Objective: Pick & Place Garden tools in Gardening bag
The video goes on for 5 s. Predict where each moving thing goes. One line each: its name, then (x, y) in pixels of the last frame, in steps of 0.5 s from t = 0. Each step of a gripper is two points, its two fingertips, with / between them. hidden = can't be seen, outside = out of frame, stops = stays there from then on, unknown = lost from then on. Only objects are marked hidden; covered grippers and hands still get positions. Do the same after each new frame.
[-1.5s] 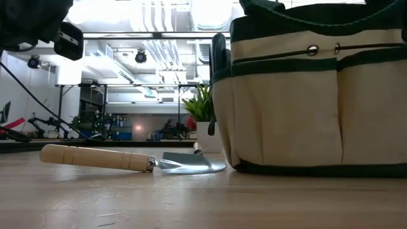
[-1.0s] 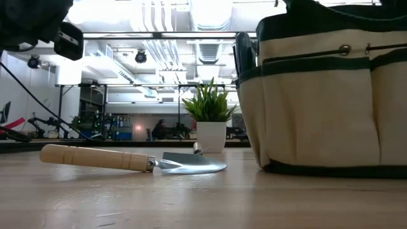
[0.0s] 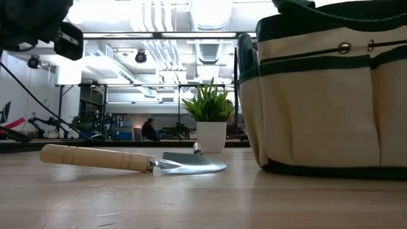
robot's left gripper: (70, 7)/(69, 6) (70, 7)/(69, 6) (70, 7)/(69, 6) (70, 7)/(69, 6) (70, 7)/(69, 6) (70, 7)/(69, 6) (70, 7)/(69, 6) (70, 7)/(69, 6) (70, 7)/(69, 6) (88, 5)/(87, 4) (104, 38)/(102, 34)

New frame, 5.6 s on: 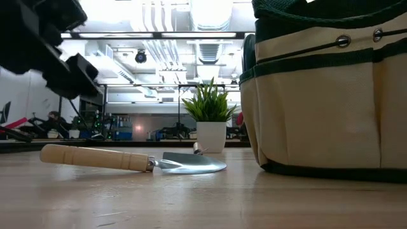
wide trowel with wooden handle: (134, 160) (134, 160) (139, 159) (158, 102) (175, 21) (176, 0) (171, 1) (164, 1) (163, 1) (184, 25) (210, 55)
robot's left gripper: (96, 91)/(65, 72) (115, 150)/(92, 158) (112, 174)/(101, 180) (137, 118)/(134, 119) (161, 9)/(162, 9) outside outside outside stops

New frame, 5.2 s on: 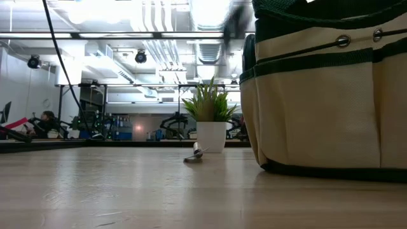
wide trowel with wooden handle: (221, 67) (228, 120) (234, 162) stops
narrow trowel with wooden handle: (196, 153) (203, 152) (208, 151) (209, 151) (209, 151) (209, 151) (210, 151) (205, 117) hidden hidden hidden
robot's left gripper: outside outside (192, 64)/(191, 63) (183, 116)/(183, 115) (185, 131)/(180, 141) (189, 141)/(188, 159) (186, 156)/(185, 160) (183, 124)/(183, 124) (195, 46)/(195, 46) outside outside

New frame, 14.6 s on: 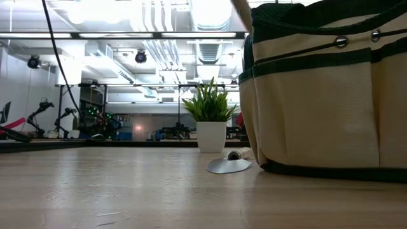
narrow trowel with wooden handle: (240, 8) (238, 11) (235, 12) (233, 13) (232, 14) (231, 14) (230, 13) (235, 11) hidden hidden (317, 8)

